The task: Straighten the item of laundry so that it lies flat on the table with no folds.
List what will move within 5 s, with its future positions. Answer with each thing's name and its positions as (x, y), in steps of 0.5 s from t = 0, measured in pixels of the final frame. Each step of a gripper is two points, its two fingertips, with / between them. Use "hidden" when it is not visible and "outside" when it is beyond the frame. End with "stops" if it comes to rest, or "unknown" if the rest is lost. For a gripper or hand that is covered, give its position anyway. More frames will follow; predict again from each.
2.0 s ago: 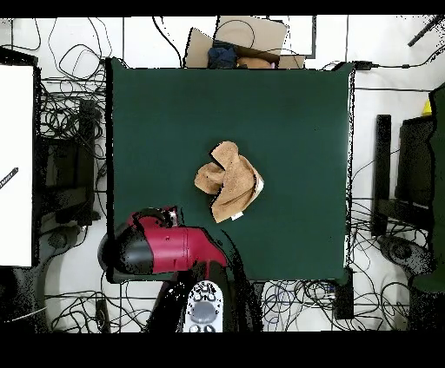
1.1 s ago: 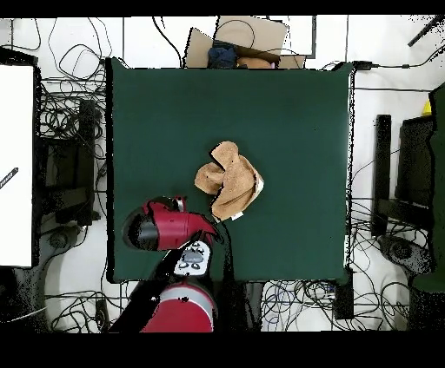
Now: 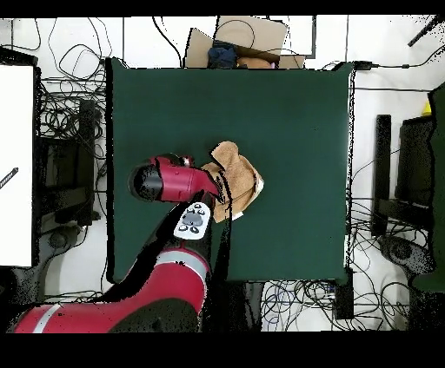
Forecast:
robot gripper: (207, 163)/(197, 164) (206, 153)/(196, 154) (208, 147)/(199, 148) (211, 145)/(202, 146) (211, 143)/(202, 144) (211, 140)/(200, 141) (210, 136)/(199, 138) (211, 134)/(200, 136) (214, 133)/(203, 136) (226, 129)/(214, 133) (239, 126)/(228, 130)

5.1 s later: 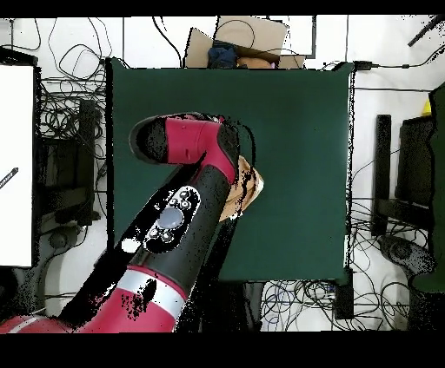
robot gripper: (242, 125)/(230, 129) (245, 124)/(234, 128) (247, 124)/(235, 128) (242, 125)/(230, 129) (232, 128)/(221, 132) (229, 133)/(218, 137) (233, 139)/(223, 143) (236, 144)/(227, 147) (236, 145)/(227, 148) (234, 145)/(224, 149) (226, 145)/(217, 150)

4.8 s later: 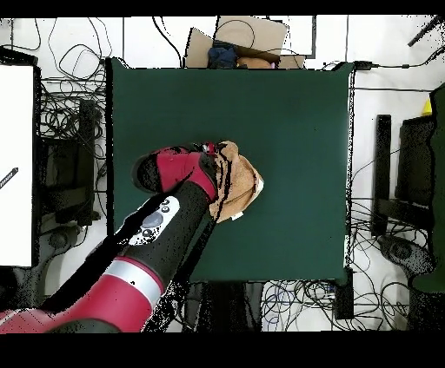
robot gripper: (229, 145)/(220, 149) (222, 146)/(213, 150) (222, 149)/(213, 153) (223, 151)/(214, 155) (224, 152)/(215, 156) (226, 152)/(217, 156) (231, 151)/(222, 155) (237, 150)/(228, 154) (243, 155)/(234, 159) (247, 159)/(238, 163) (247, 160)/(238, 164)

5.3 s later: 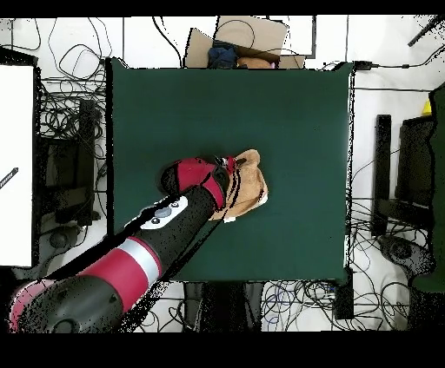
robot gripper: (247, 160)/(238, 164) (245, 160)/(236, 163) (239, 162)/(233, 165) (237, 161)/(230, 163) (238, 163)/(232, 165) (241, 161)/(234, 163) (241, 160)/(234, 162) (235, 155)/(228, 157) (231, 151)/(225, 153) (231, 151)/(225, 153) (230, 147)/(223, 150)

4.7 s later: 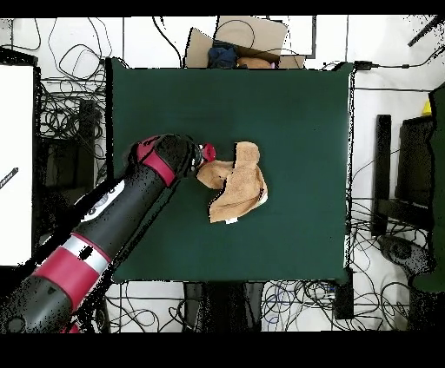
robot gripper: (231, 151)/(225, 153) (230, 146)/(223, 148) (235, 143)/(228, 146) (238, 142)/(230, 145) (239, 142)/(232, 145) (240, 142)/(232, 145) (240, 142)/(232, 145) (240, 141)/(232, 144) (242, 138)/(234, 141) (248, 137)/(239, 139) (251, 136)/(242, 139)

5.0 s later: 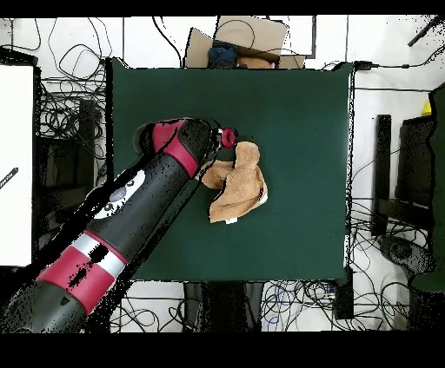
robot gripper: (252, 136)/(243, 139) (254, 134)/(245, 138) (256, 133)/(247, 137) (254, 135)/(245, 139) (246, 138)/(238, 141) (239, 142)/(232, 145) (236, 146)/(229, 149) (240, 152)/(233, 155) (241, 156)/(234, 159) stops

